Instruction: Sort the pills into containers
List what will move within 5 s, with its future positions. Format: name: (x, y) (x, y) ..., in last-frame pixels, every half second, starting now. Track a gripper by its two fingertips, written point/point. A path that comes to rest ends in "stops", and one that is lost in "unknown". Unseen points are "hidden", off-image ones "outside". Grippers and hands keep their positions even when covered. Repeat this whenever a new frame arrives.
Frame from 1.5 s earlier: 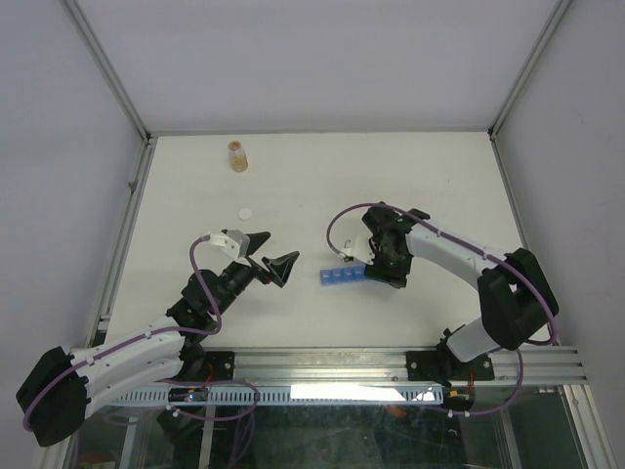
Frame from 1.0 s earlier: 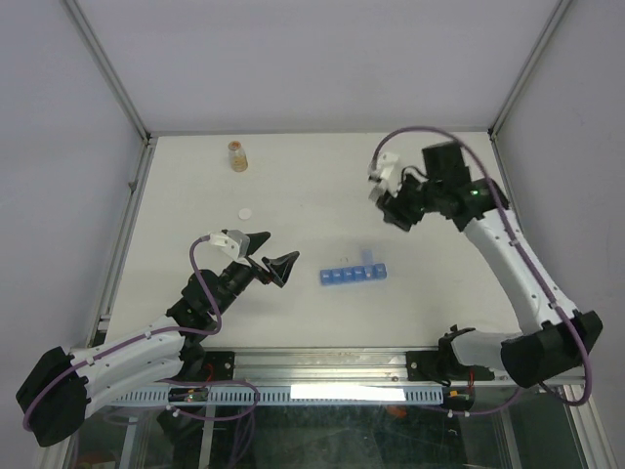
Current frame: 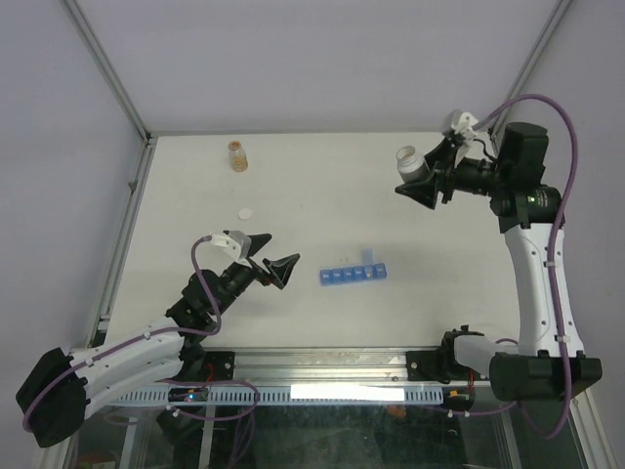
white pill bottle: (413, 168) (402, 203) (391, 237) (383, 261) hidden hidden hidden hidden hidden hidden hidden
robot's right gripper: (397, 187)/(404, 170) (399, 261)/(402, 246) (394, 272)/(396, 256) (393, 277)/(393, 261) (394, 279)/(394, 262) (395, 282)/(394, 265) (399, 286)/(398, 269) (398, 283)/(397, 266) (398, 280)/(398, 264) stops

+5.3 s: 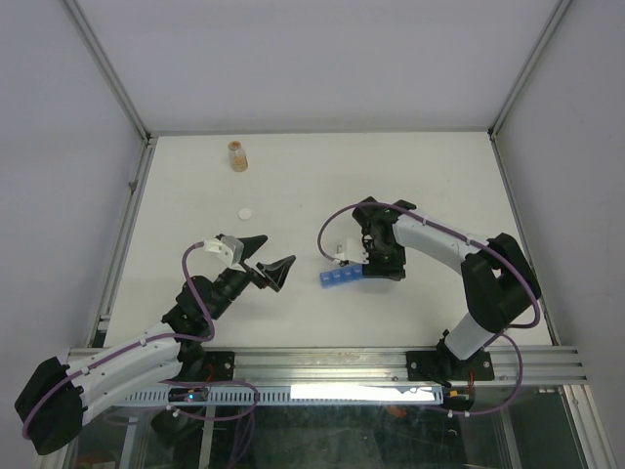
white pill bottle: hidden hidden hidden (374, 236) (371, 214) (382, 235) (380, 234) (381, 233) (382, 233) (384, 234) (370, 244)
white bottle cap: (245, 214) (245, 214) (245, 214) (245, 214) hidden hidden (245, 214) (245, 215) hidden hidden (328, 223)
robot's left gripper: (266, 236)/(293, 254) (266, 235)/(293, 254) (265, 236)/(293, 255) (263, 232)/(290, 246) (254, 208)/(279, 207) (230, 210)/(256, 206) (235, 212)/(254, 210) (240, 215)/(256, 214) (242, 215)/(253, 215) (270, 204)/(281, 204) (324, 223)/(326, 226)
robot's right gripper: (397, 278)/(396, 261) (398, 276)/(397, 259) (394, 276)/(394, 259) (372, 249)/(377, 232) (356, 232)/(358, 214) (362, 248)/(364, 227) (363, 248)/(365, 228) (364, 247)/(366, 227) (365, 246)/(367, 226) (367, 250)/(368, 230) (362, 258)/(364, 239)

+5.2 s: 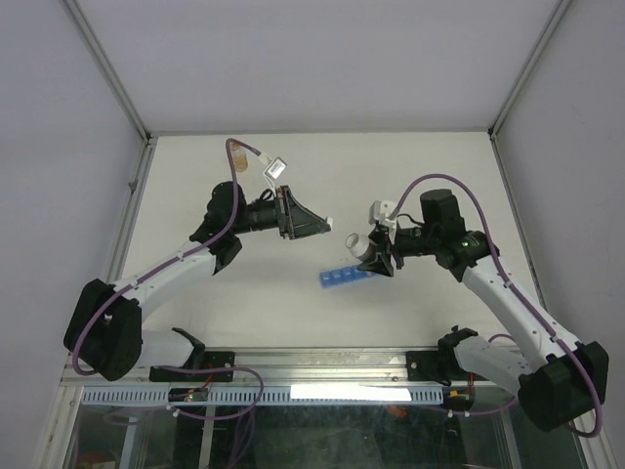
white pill bottle: (362, 249) (358, 253) (359, 255) (360, 256) (362, 259) (364, 263) (365, 264) (365, 262) stops
white bottle cap: (328, 223) (340, 240) (345, 247) (348, 249) (351, 251) (353, 255) (354, 257) (356, 256) stops
robot's left gripper: (328, 224)/(330, 227) (338, 239)/(340, 242) (342, 246)/(345, 249) (343, 248)/(348, 250) (345, 252)/(352, 255) (352, 251)/(356, 257) (356, 250)/(355, 265) (353, 233)/(357, 271) (327, 242)/(335, 273) (318, 239)/(326, 255) (335, 240)/(353, 247)
robot's right gripper: (357, 266)/(359, 248) (353, 270)/(355, 252) (354, 273)/(355, 255) (354, 275)/(356, 258) (356, 279)/(359, 262) (358, 281)/(359, 265) (359, 284)/(359, 267) (356, 277)/(355, 259) stops

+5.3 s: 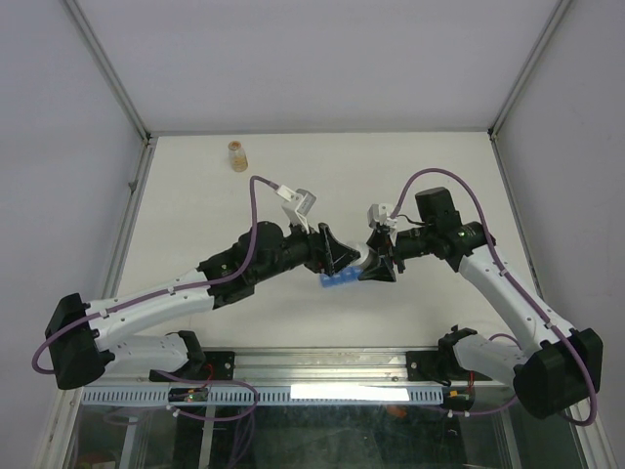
robot's left gripper: (342, 245)/(359, 253) (348, 244)/(360, 250) (352, 247)/(361, 253) (355, 253)/(357, 268) (347, 222)/(355, 264) (331, 238)/(342, 252) (346, 243)/(356, 250) (358, 240)/(359, 240) (350, 235)/(358, 241) (341, 237)/(358, 248) (348, 241)/(361, 249)

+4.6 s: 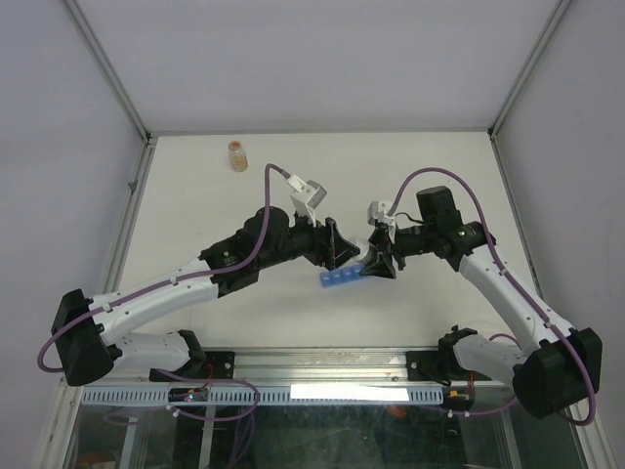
robot's left gripper: (342, 239)/(359, 249) (349, 242)/(361, 250) (352, 245)/(360, 252) (358, 250)/(359, 264) (351, 232)/(353, 273) (323, 232)/(335, 249) (343, 242)/(360, 252) (351, 247)/(361, 254) (354, 250)/(360, 258) (366, 244)/(362, 272) (340, 235)/(345, 275)

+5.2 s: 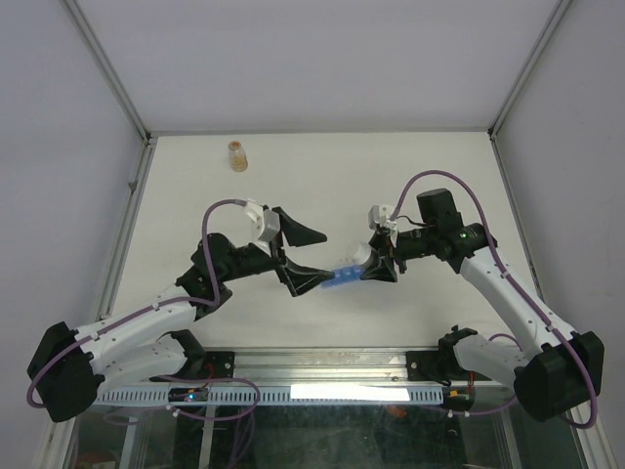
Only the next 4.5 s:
robot's left gripper: (327, 237)/(335, 272) (331, 259)/(340, 269) (343, 254)/(359, 262) (353, 249)/(363, 254) (361, 252)/(364, 264) (351, 242)/(354, 282) (322, 246)/(332, 276) (338, 253)/(356, 270) (345, 247)/(368, 261) (357, 244)/(372, 253)

